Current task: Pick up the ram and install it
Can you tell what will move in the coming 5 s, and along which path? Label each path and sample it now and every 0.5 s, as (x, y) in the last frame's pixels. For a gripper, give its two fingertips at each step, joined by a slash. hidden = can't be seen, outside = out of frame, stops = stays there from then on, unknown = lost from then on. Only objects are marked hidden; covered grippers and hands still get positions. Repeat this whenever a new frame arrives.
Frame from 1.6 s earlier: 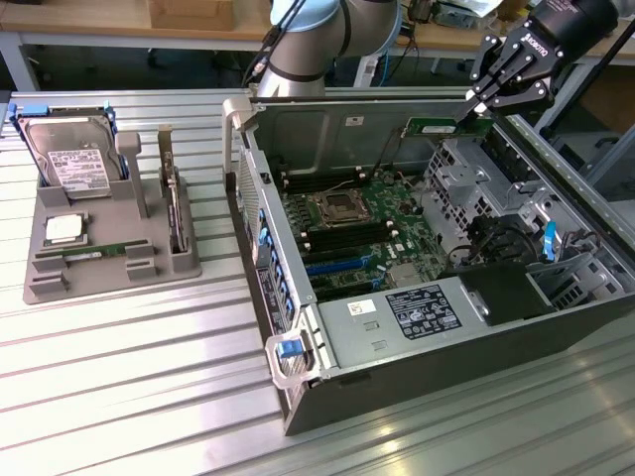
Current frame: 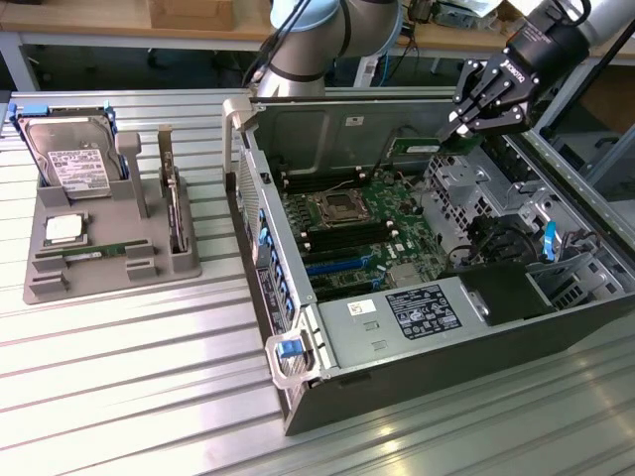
green RAM stick: (431, 146) (423, 154) (416, 162) (409, 170) (406, 173) (403, 177) (400, 181) (394, 184) (385, 190) (378, 197) (373, 205)
gripper: (441, 142)/(441, 143) (432, 149)/(433, 150) (424, 157)/(424, 158) (417, 165)/(418, 166) (414, 169)/(415, 170) (412, 173)/(412, 174) (409, 177)/(410, 178) (402, 181)/(403, 182) (391, 187)/(391, 188) (387, 193)/(387, 194) (382, 202)/(383, 203)

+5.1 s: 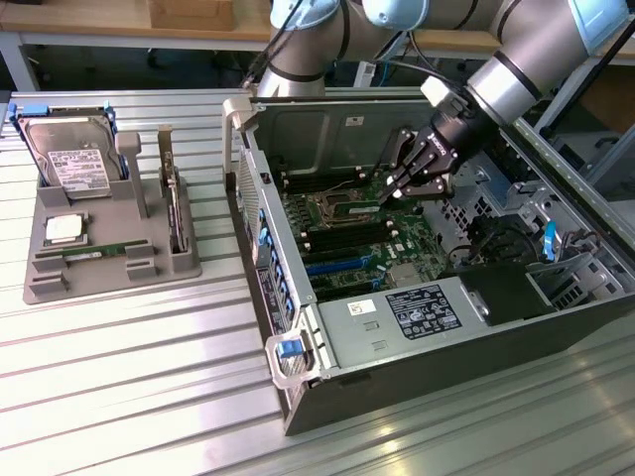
green RAM stick: (372, 206) (368, 213) (363, 220) (358, 225) (356, 228) (354, 229) stops
gripper: (381, 203)/(381, 204) (377, 212)/(378, 212) (370, 218)/(370, 219) (367, 222)/(368, 222) (365, 224)/(365, 225) (363, 225)/(364, 226) (361, 225)/(361, 226) (360, 227)/(361, 228) (360, 228)/(361, 229) stops

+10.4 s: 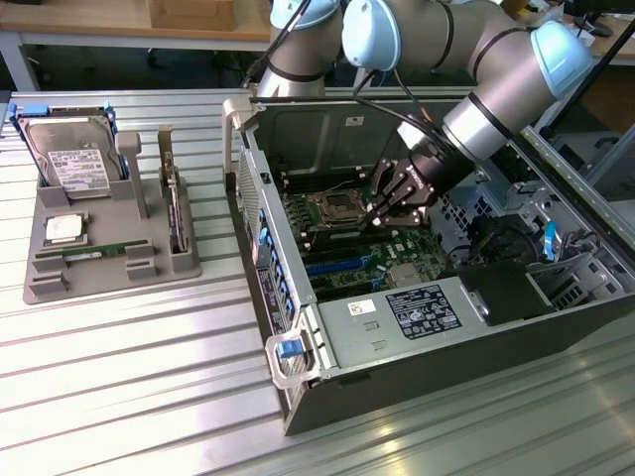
gripper: (363, 231)/(364, 232) (365, 231)/(365, 232) (365, 232)/(365, 233) (364, 233)/(364, 234) (363, 234)/(364, 235) (364, 234)/(364, 235) (364, 235)/(364, 236) (363, 234)/(365, 238) (365, 223)/(369, 231) (372, 211)/(372, 212) (383, 184)/(384, 184)

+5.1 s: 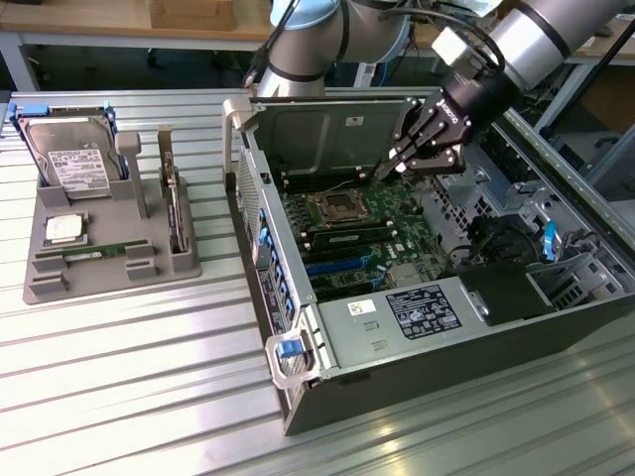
gripper: (385, 180)/(385, 180) (388, 179)/(388, 179) (397, 183)/(397, 183) (408, 185)/(408, 186) (421, 187)/(421, 187) (422, 187)/(422, 187) (420, 188)/(420, 189) (405, 200)/(406, 200) (400, 211)/(400, 211) (395, 222)/(395, 222) (391, 229)/(392, 229)

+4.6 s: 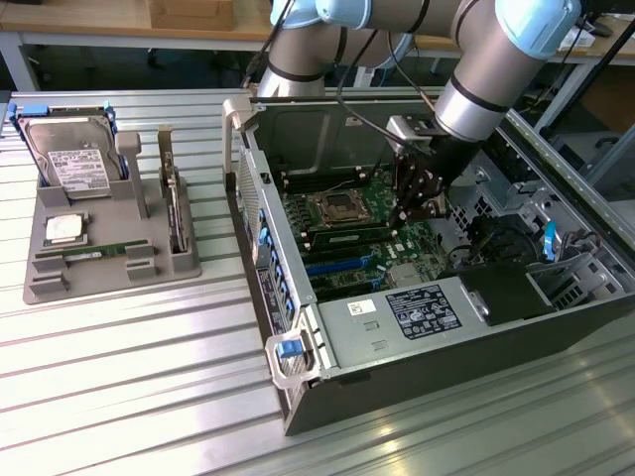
gripper: (394, 224)/(394, 224) (391, 229)/(391, 229) (393, 221)/(393, 221) (372, 224)/(372, 224) (346, 228)/(347, 228) (324, 234)/(325, 234) (324, 235)/(324, 236) (324, 236)/(324, 237) (323, 237)/(323, 238) (323, 238)/(323, 238) (330, 228)/(330, 228)

